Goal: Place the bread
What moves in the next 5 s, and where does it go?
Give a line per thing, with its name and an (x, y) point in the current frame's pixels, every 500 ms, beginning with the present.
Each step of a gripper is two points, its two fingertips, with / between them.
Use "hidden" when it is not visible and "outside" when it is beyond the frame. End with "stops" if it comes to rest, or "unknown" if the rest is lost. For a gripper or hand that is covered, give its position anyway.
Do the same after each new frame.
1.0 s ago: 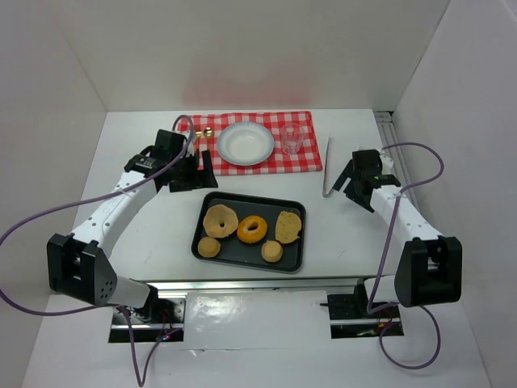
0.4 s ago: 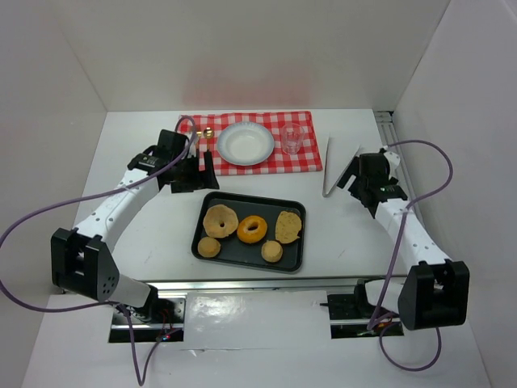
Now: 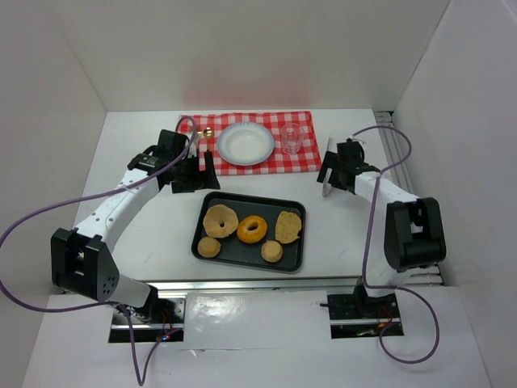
metal tongs: (336, 167) (336, 165) (343, 165) (328, 159) (282, 210) (254, 240) (243, 249) (237, 253) (243, 220) (258, 145) (266, 141)
small round bread bun: (208, 247) (208, 247) (208, 247) (208, 247) (208, 247) (208, 247) (208, 247) (205, 247) (213, 214) (239, 131) (251, 139)
robot's left gripper: (195, 190)/(219, 186) (193, 189)/(218, 186) (193, 189)/(217, 186) (189, 188)/(214, 184) (171, 188)/(197, 180) (165, 186)/(191, 177) (167, 192)/(193, 183) (167, 192)/(193, 183) (163, 191)/(188, 182) (158, 193)/(183, 182) (157, 193)/(182, 183)
robot's right gripper: (323, 179)/(347, 187) (322, 170)/(342, 176) (338, 167)/(342, 169) (336, 150)/(341, 152) (276, 226)/(284, 223) (255, 244)/(265, 241) (244, 253)/(256, 249) (236, 258)/(246, 253) (244, 221)/(250, 218) (255, 149)/(263, 147) (256, 152)/(271, 150)

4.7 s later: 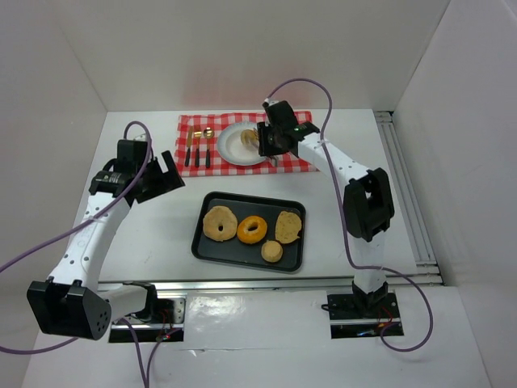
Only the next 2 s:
metal tongs: (261, 149) (269, 135) (321, 146) (341, 168) (341, 174)
robot's right gripper: (259, 153)/(268, 152) (255, 142)/(270, 140) (331, 140)/(350, 145) (334, 169)/(356, 175) (347, 143)/(372, 155)

